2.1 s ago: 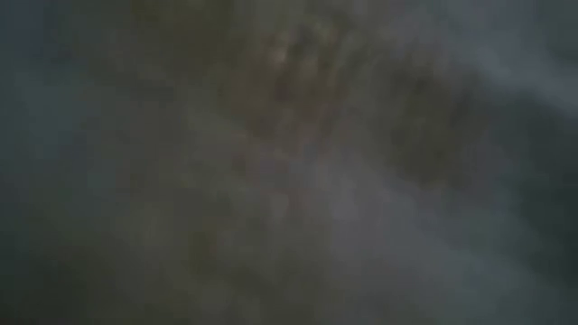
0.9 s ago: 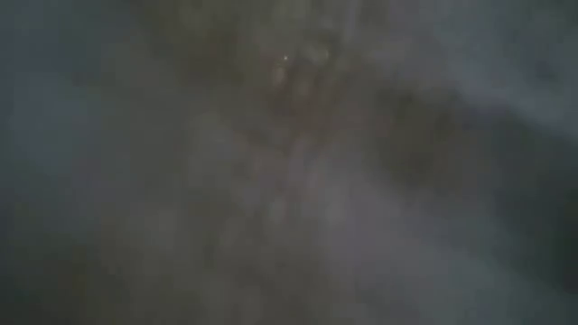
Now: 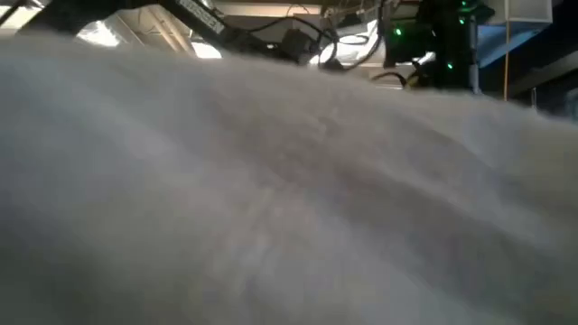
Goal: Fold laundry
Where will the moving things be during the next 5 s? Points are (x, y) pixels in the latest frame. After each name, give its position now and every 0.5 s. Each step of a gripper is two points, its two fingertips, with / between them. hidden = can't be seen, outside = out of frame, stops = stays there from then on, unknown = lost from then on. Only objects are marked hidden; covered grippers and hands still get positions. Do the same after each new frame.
white garment: (275, 199) (272, 206) (271, 208) (271, 208) (271, 208) (203, 219) (161, 225) stops
left gripper: (316, 158)/(327, 158) (312, 162)/(325, 162) (280, 68)/(286, 66) outside (163, 122)/(176, 122) (81, 165)/(91, 165) (44, 138)/(53, 137) (23, 131)/(26, 131) (0, 174)/(2, 174) (21, 163)/(26, 163) (57, 130)/(66, 131)
right gripper: (438, 172)/(450, 172) (446, 187)/(457, 187) (403, 115)/(415, 116) (363, 86)/(372, 87) (343, 176)/(355, 179) (331, 187)/(343, 189) (313, 179)/(326, 183) (294, 154)/(309, 158) (286, 147)/(303, 148) stops

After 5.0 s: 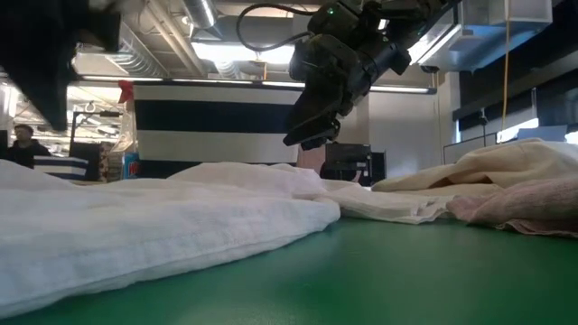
white garment: (160, 225) (160, 225) (154, 217) (139, 195) (137, 189) (135, 187) (135, 189) (135, 192) (141, 203) (145, 209) (147, 211)
left gripper: (57, 130)/(66, 131) (25, 185)/(34, 184) (24, 137)/(33, 137) (60, 63)/(70, 63) (81, 48)/(91, 47) (93, 40)/(103, 38) outside outside outside (0, 159)/(3, 159) (0, 166)/(6, 166)
right gripper: (284, 144)/(303, 148) (286, 147)/(303, 149) (286, 148)/(303, 149) (271, 139)/(288, 143) (201, 102)/(215, 120) (135, 71)/(152, 97) (76, 48)/(103, 75) (16, 25)/(53, 53) (44, 80)/(75, 97) (67, 110)/(95, 121) (70, 114)/(97, 124)

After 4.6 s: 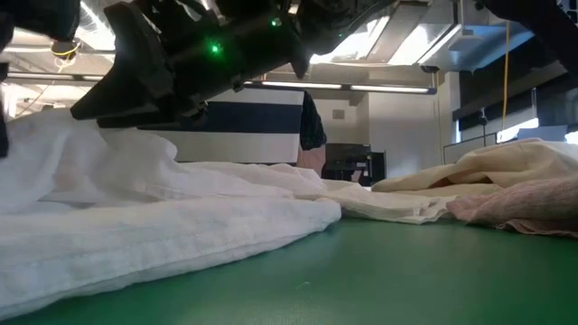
white garment: (145, 210) (147, 211) (148, 213) (150, 214) (142, 203) (147, 195) (149, 191) (148, 190) (173, 184) (205, 177) (215, 175)
left gripper: (0, 159)/(3, 159) (0, 168)/(6, 167) (0, 178)/(10, 175) (0, 191)/(12, 189) outside outside outside outside outside outside outside
right gripper: (70, 114)/(98, 124) (69, 114)/(96, 124) (68, 115)/(95, 124) (74, 123)/(100, 131) (150, 107)/(168, 127) (302, 163)/(314, 168) (364, 192)/(373, 191) (366, 202)/(373, 201) (375, 186)/(380, 185) (389, 166)/(394, 166) (397, 162)/(402, 162)

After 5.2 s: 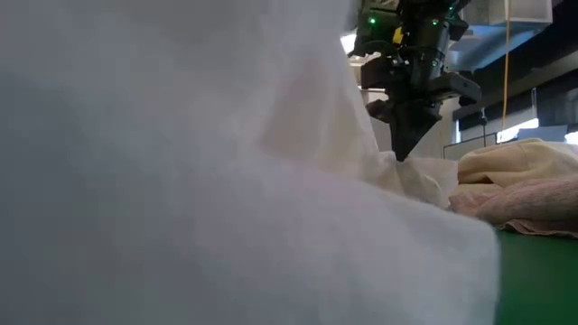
white garment: (214, 176) (191, 169) (168, 161) (144, 153) (139, 168) (135, 179) (132, 181) (128, 188) (135, 203) stops
right gripper: (398, 162)/(403, 162) (381, 174)/(388, 174) (365, 186)/(373, 186) (348, 199)/(359, 199) (332, 172)/(341, 174) (321, 159)/(331, 162) (326, 194)/(342, 198) (328, 219)/(344, 223) (338, 219)/(356, 225) (328, 202)/(345, 209) (293, 154)/(307, 157)

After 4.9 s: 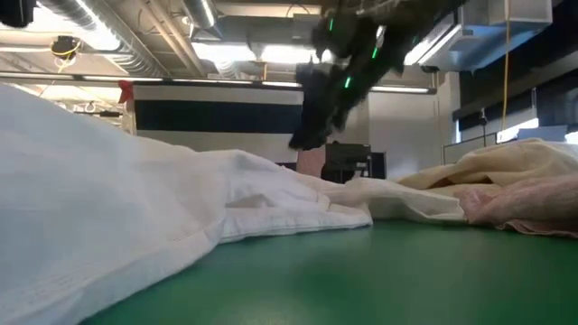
white garment: (137, 204) (140, 203) (158, 204) (174, 206) (188, 208) (190, 210) (191, 210) (191, 209) (194, 207) (202, 204) (204, 200)
left gripper: outside outside outside outside outside outside outside outside (0, 199)/(0, 199) (7, 176)/(10, 175) (11, 154)/(16, 153)
right gripper: (290, 147)/(305, 150) (303, 182)/(316, 187) (321, 184)/(333, 190) (314, 181)/(325, 187) (300, 179)/(310, 184) (314, 188)/(323, 191) (319, 188)/(329, 191) (319, 180)/(329, 186) (325, 188)/(336, 190) (324, 185)/(336, 188) (330, 183)/(340, 185)

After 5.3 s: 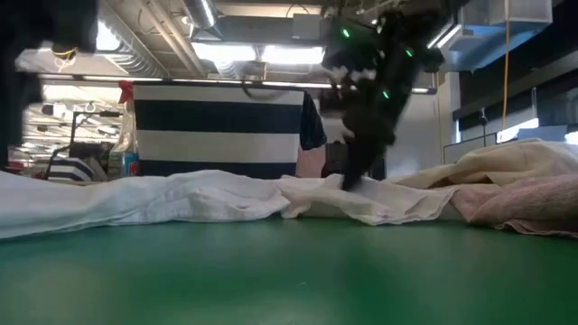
white garment: (204, 200) (227, 203) (233, 204) (235, 204) (235, 204) (236, 203) (237, 203) (242, 200) (254, 199) (257, 200) (253, 201)
left gripper: (0, 172)/(3, 172) outside outside (65, 120)/(75, 120) (13, 170)/(35, 167) (0, 182)/(20, 180) (0, 182)/(13, 181) (0, 180)/(5, 180) (0, 179)/(3, 179) (0, 166)/(1, 166) outside
right gripper: (342, 190)/(350, 190) (392, 194)/(408, 195) (378, 129)/(386, 130) (417, 136)/(426, 134) (460, 179)/(497, 176) (468, 188)/(500, 186) (469, 187)/(484, 185) (490, 180)/(495, 178) (526, 177)/(531, 176) (524, 162)/(554, 159) (387, 151)/(409, 151)

